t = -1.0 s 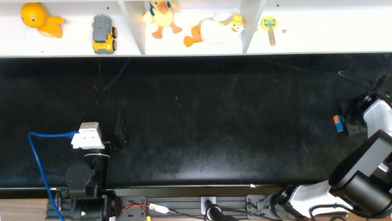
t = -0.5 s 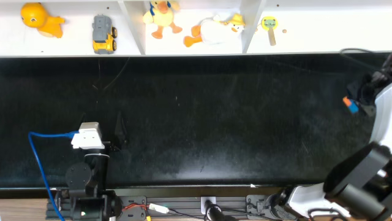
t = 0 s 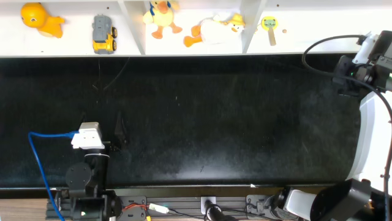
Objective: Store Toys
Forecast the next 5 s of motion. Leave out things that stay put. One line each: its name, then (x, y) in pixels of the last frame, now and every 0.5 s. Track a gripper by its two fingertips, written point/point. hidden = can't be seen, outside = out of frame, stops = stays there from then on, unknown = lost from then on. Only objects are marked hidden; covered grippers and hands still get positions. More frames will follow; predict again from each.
robot's right gripper: (338, 69)/(353, 73) (357, 25)/(372, 26) (336, 20)/(350, 17) (332, 18)/(345, 16) (328, 19)/(339, 17) (317, 26)/(344, 24) (330, 40)/(360, 48) (315, 80)/(343, 94) (266, 94)/(297, 95) (246, 105)/(278, 103) (246, 105)/(279, 104)

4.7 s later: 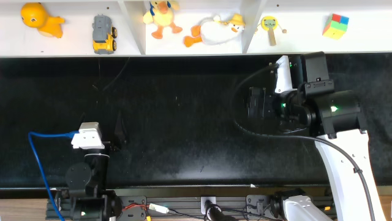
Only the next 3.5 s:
robot's right gripper: (246, 105)/(279, 104) (248, 99)/(282, 97) (259, 106)/(294, 100) (256, 115)/(288, 109) (253, 115)/(283, 109) stops

